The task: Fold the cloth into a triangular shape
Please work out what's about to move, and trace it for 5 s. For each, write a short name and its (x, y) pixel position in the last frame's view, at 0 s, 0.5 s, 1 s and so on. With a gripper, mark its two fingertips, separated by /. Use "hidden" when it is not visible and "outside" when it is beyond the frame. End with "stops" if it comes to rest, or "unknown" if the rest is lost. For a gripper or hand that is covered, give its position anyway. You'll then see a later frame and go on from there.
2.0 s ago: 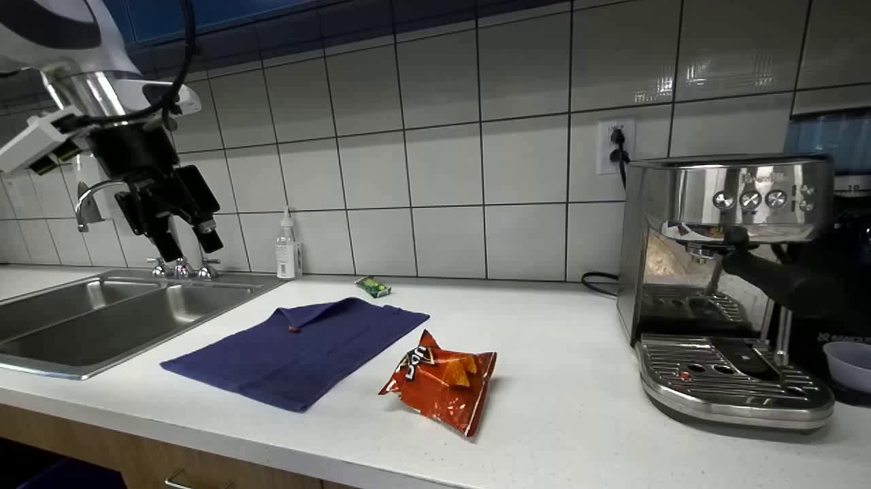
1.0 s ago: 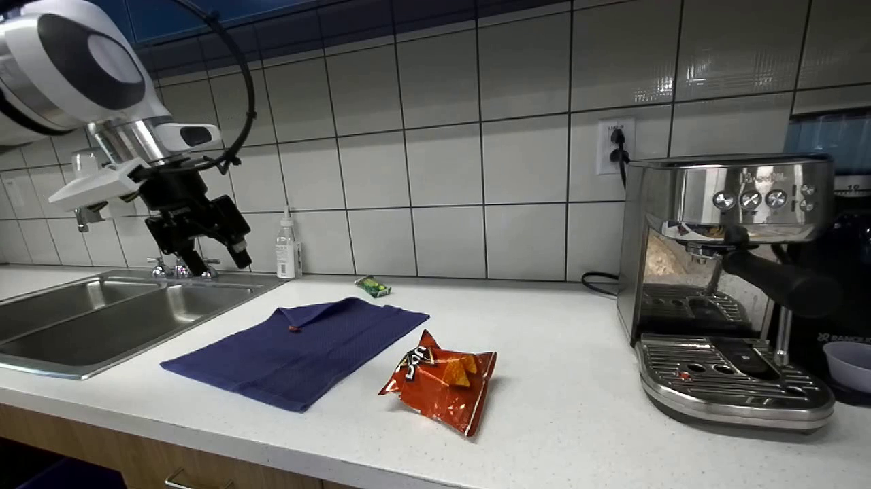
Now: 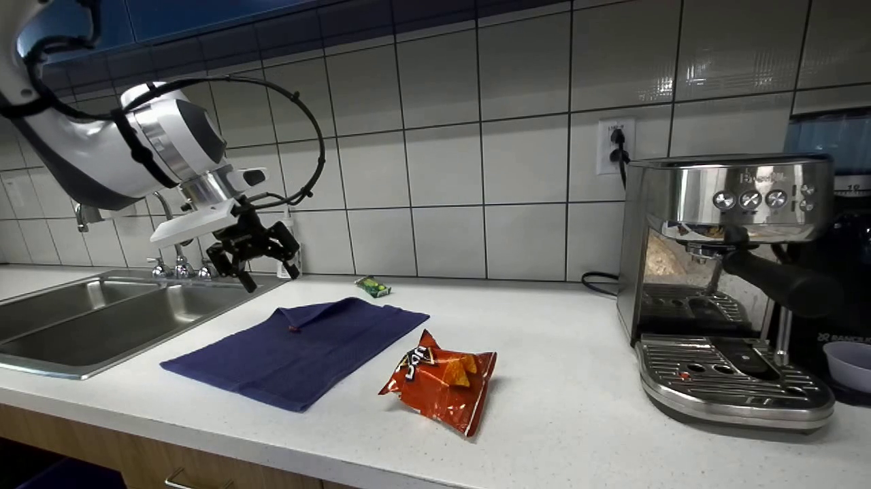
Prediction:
gripper: (295, 277)/(256, 289) (297, 281)/(257, 293) (296, 286)/(257, 299) (300, 292)/(264, 307) (306, 302)/(273, 315) (314, 305)/(282, 318) (318, 305)/(287, 319) (319, 304)/(290, 317) (312, 312)/(300, 317) stops

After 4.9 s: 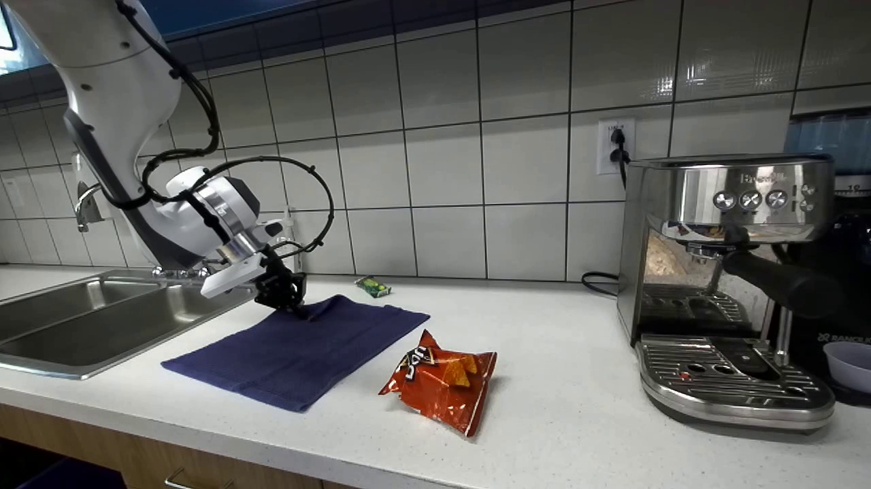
gripper: (306, 316)/(306, 316) (309, 299)/(309, 299) (307, 295)/(307, 295) (301, 291)/(300, 291) (293, 288)/(293, 289) (289, 292)/(288, 292) (295, 299)/(295, 299) (297, 309)/(296, 309) (298, 311)/(297, 311) (298, 313)/(297, 313) (294, 320)/(293, 320)

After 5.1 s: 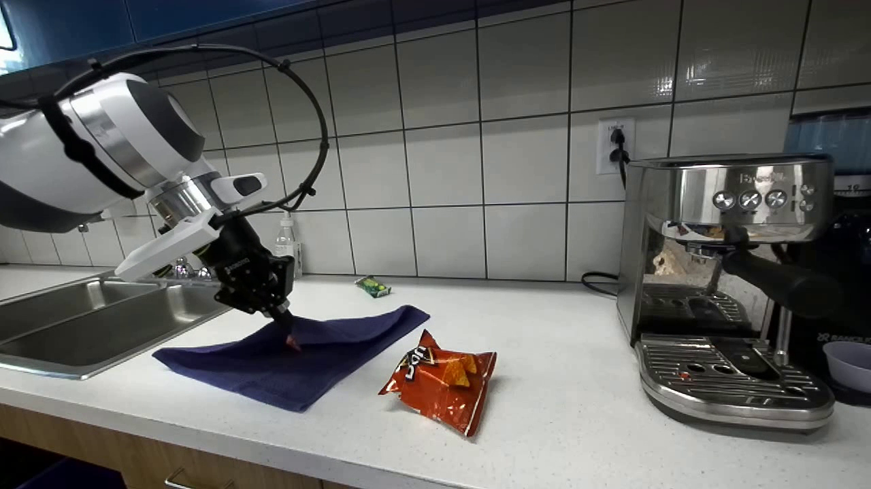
gripper: (290, 326)/(289, 326) (284, 334)/(278, 337) (298, 324)/(264, 340) (298, 323)/(249, 341) (290, 327)/(243, 334) (289, 328)/(243, 333) (279, 329)/(235, 332) (270, 309)/(235, 309) (291, 301)/(263, 299) (320, 299)/(295, 296) (337, 299)/(316, 295)

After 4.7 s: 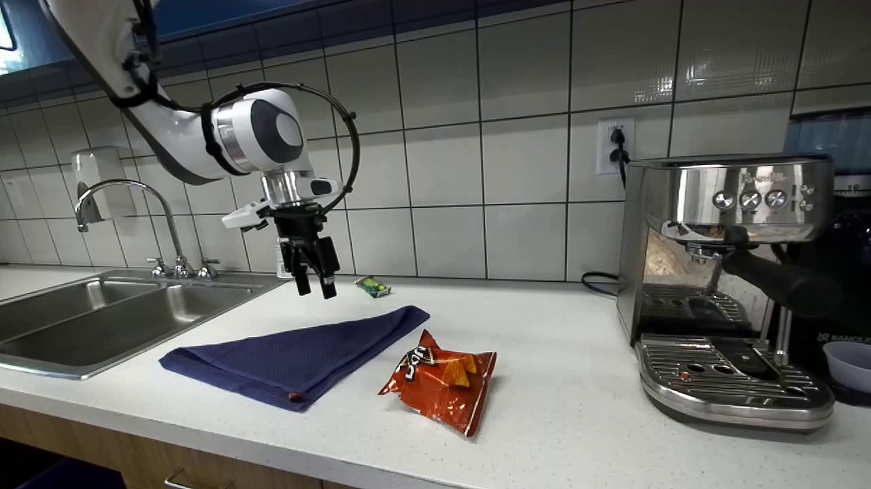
gripper: (330, 298)/(306, 295) (339, 301)/(319, 297) (342, 304)/(322, 299) (364, 312)/(346, 306) (381, 316)/(366, 308) (403, 315)/(389, 307) (413, 318)/(400, 310) (415, 320)/(402, 312) (415, 323)/(406, 317) (410, 323)/(408, 322) (410, 314)/(409, 313)

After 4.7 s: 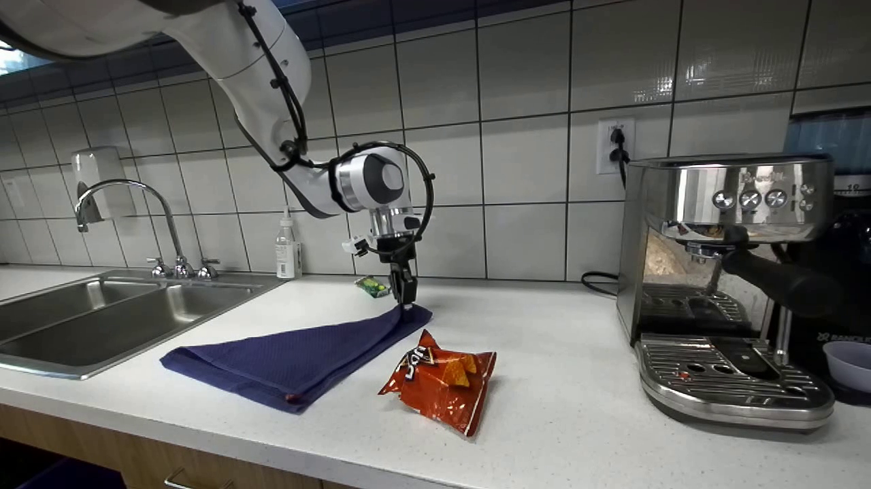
dark blue cloth: (297, 357) (305, 351) (313, 345) (313, 340) (303, 338) (295, 340) (287, 342) (280, 345) (273, 346) (266, 345) (261, 345)
gripper: (409, 322)/(408, 321) (411, 306)/(411, 306) (407, 288)/(407, 287) (390, 275)/(390, 275) (365, 268)/(365, 268) (341, 262)/(341, 262) (320, 265)/(319, 265) (291, 275)/(291, 275) (271, 281)/(271, 281) (250, 286)/(250, 285) (239, 291)/(239, 291)

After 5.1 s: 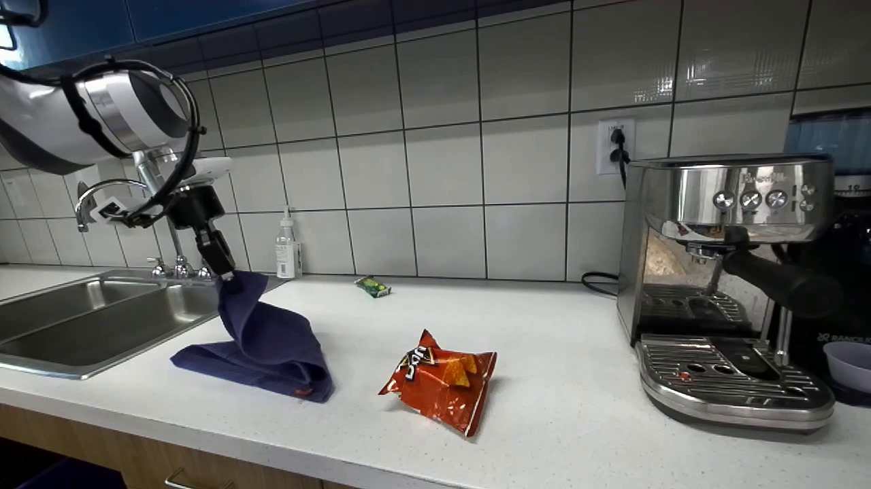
dark blue cloth: (260, 345) (257, 346) (254, 348) (250, 348) (250, 349) (246, 357) stops
gripper: (238, 292)/(238, 292) (231, 301)/(231, 300) (221, 303)/(222, 303) (216, 304)/(216, 304) (219, 305)/(220, 305) (218, 308)/(223, 305) (212, 302)/(223, 297) (219, 302)/(230, 297) (232, 299)/(240, 296) (248, 300)/(249, 299) (255, 298)/(247, 297)

